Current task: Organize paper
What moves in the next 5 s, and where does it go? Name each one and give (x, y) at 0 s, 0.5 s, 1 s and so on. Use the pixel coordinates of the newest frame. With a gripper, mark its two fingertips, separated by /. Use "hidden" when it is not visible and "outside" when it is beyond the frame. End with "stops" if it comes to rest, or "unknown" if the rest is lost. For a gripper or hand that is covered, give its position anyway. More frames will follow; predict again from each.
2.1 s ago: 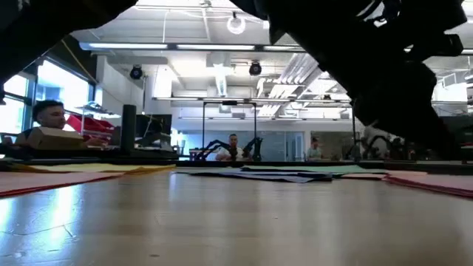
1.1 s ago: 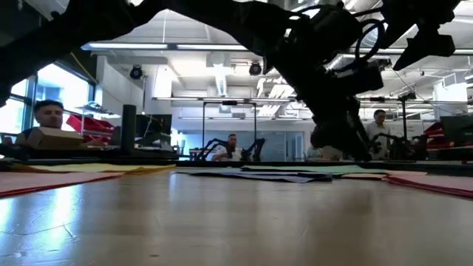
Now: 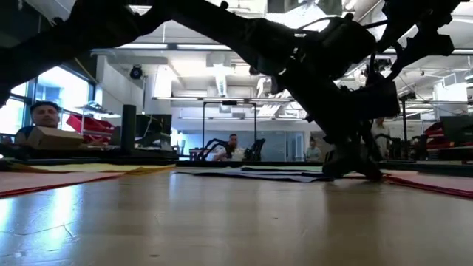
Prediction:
orange paper sheet: (378, 174) (371, 158) (372, 164) (373, 169) (373, 173) (373, 173) (374, 171) (375, 164) (375, 165) (375, 167) (365, 145)
green paper sheet: (315, 169) (303, 163) (304, 165) (306, 167) (307, 168) (307, 168) (307, 168) (307, 168) (307, 168) (307, 168) (304, 155)
blue paper sheet: (250, 173) (248, 172) (248, 172) (248, 172) (248, 172) (248, 172) (248, 172) (248, 172) (248, 172) (248, 172) (257, 154)
left gripper: (379, 180)/(381, 162) (377, 175)/(378, 164) (375, 167)/(377, 158) (372, 158)/(376, 152) (372, 160)/(376, 153) (370, 177)/(372, 163) (374, 177)/(375, 163) (370, 170)/(371, 164) (376, 170)/(378, 165) (383, 170)/(385, 166) (373, 114)/(376, 111)
right gripper: (391, 70)/(377, 52) (391, 71)/(378, 53) (391, 71)/(378, 53) (392, 71)/(378, 54) (392, 72)/(378, 54) (392, 72)/(378, 54) (392, 72)/(378, 54) (392, 72)/(378, 54) (392, 72)/(378, 54) (392, 72)/(378, 54) (391, 52)/(377, 34)

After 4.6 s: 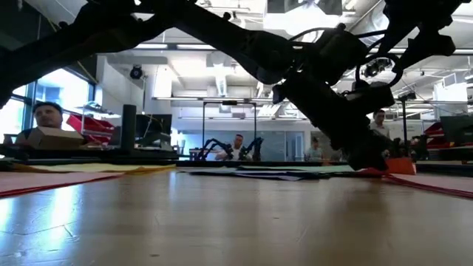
orange paper sheet: (375, 167) (362, 139) (292, 74) (179, 44) (93, 55) (62, 98) (80, 131) (55, 136) (42, 141) (61, 151) (60, 152)
green paper sheet: (307, 168) (303, 151) (310, 169) stops
green paper sheet: (297, 174) (299, 167) (309, 174) stops
blue paper sheet: (248, 172) (259, 150) (248, 173) stops
left gripper: (384, 170)/(387, 166) (370, 100)/(373, 98) outside outside outside (126, 94)/(130, 92) (144, 126)/(147, 125) (110, 131)/(113, 130) (101, 134)/(105, 133) (129, 142)/(132, 141) (125, 149)/(129, 148)
right gripper: (392, 72)/(378, 54) (390, 47)/(377, 30) (394, 19)/(378, 7) (397, 22)/(378, 14) (398, 23)/(378, 15) (398, 24)/(378, 15) (398, 24)/(378, 15) (398, 24)/(378, 16) (397, 26)/(378, 16) stops

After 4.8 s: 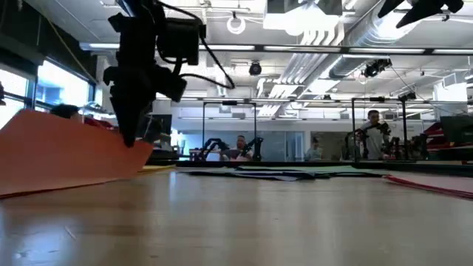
orange paper sheet: (63, 151) (56, 154) (47, 155) (36, 157) (38, 160) (39, 163) (41, 170) (41, 174) (41, 180) stops
left gripper: (128, 147)/(132, 146) (121, 151)/(125, 150) (111, 155)/(114, 154) (90, 159)/(94, 158) (92, 160)/(96, 159) (94, 160)/(98, 159) (91, 160)/(95, 159) (87, 160)/(98, 154) (88, 160)/(102, 156) (174, 129)/(177, 126) (220, 133)/(226, 130)
right gripper: (396, 28)/(378, 18) (397, 28)/(378, 18) (397, 29)/(379, 18) (397, 29)/(379, 19) (397, 29)/(379, 19) (396, 29)/(379, 19) (396, 30)/(379, 19) (396, 30)/(379, 19) (392, 30)/(375, 15) (352, 44)/(341, 33) (348, 93)/(344, 85)

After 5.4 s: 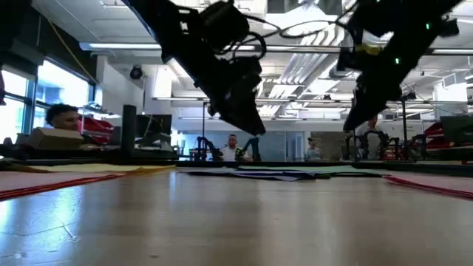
green paper sheet: (310, 169) (303, 169) (296, 169) (292, 167) (292, 161) (292, 155) (312, 147) (345, 138) (370, 136) (382, 143) (393, 151)
green paper sheet: (309, 174) (305, 174) (302, 174) stops
blue paper sheet: (248, 173) (244, 173) (239, 172) (237, 172) (238, 172) stops
left gripper: (256, 136)/(265, 133) (259, 144)/(265, 141) (261, 151)/(266, 148) (263, 159)/(267, 156) (264, 167)/(268, 164) (265, 174)/(269, 171) stops
right gripper: (345, 132)/(346, 127) (340, 149)/(338, 141) (335, 165)/(331, 156) (330, 172)/(325, 162) (324, 164)/(321, 157) (319, 157)/(317, 152) (331, 138)/(329, 135) (357, 113)/(354, 111) (377, 104)/(374, 103) (392, 120)/(389, 119) (406, 136)/(404, 134)

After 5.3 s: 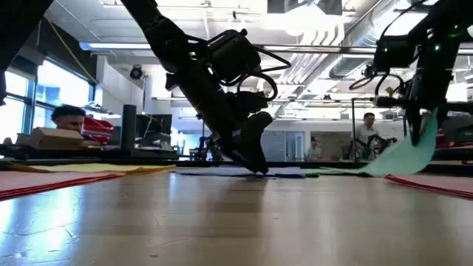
green paper sheet: (401, 155) (403, 162) (403, 162) (401, 164) (392, 171) stops
left gripper: (263, 174)/(267, 172) (263, 174)/(267, 172) (263, 175)/(267, 172) (263, 176)/(267, 173) (265, 172)/(270, 170) (268, 161)/(278, 159) (258, 171)/(264, 168) (250, 176)/(255, 174) stops
right gripper: (415, 146)/(413, 143) (420, 161)/(417, 159) (417, 161)/(411, 161) (422, 157)/(407, 160) (415, 153)/(397, 155) (379, 158)/(365, 160) (379, 167)/(365, 167) (373, 162)/(361, 162) (382, 171)/(366, 171) (347, 156)/(342, 154) (327, 171)/(319, 160)

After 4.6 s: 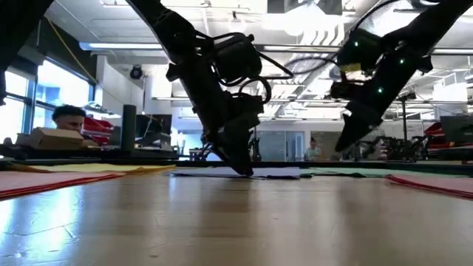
green paper sheet: (294, 174) (294, 174) (277, 172) (271, 171) (272, 171) (272, 171) (272, 171) (274, 170) (276, 170) (281, 166) (294, 151)
blue paper sheet: (236, 171) (236, 171) (223, 170) (220, 170) (224, 168) (234, 160) (230, 166) (230, 166) (230, 166) (230, 163) (235, 154)
left gripper: (248, 177)/(252, 174) (248, 177)/(252, 174) (237, 149)/(242, 147) (224, 154)/(229, 153) (213, 176)/(218, 173) (215, 174)/(220, 171) stops
right gripper: (338, 152)/(336, 149) (324, 176)/(315, 163) (299, 171)/(289, 159) (283, 170)/(280, 159) (279, 171)/(281, 163) (285, 173)/(284, 164) (288, 173)/(289, 165) (289, 171)/(290, 164) (290, 169)/(290, 163) (291, 160)/(290, 155) (290, 131)/(288, 127)

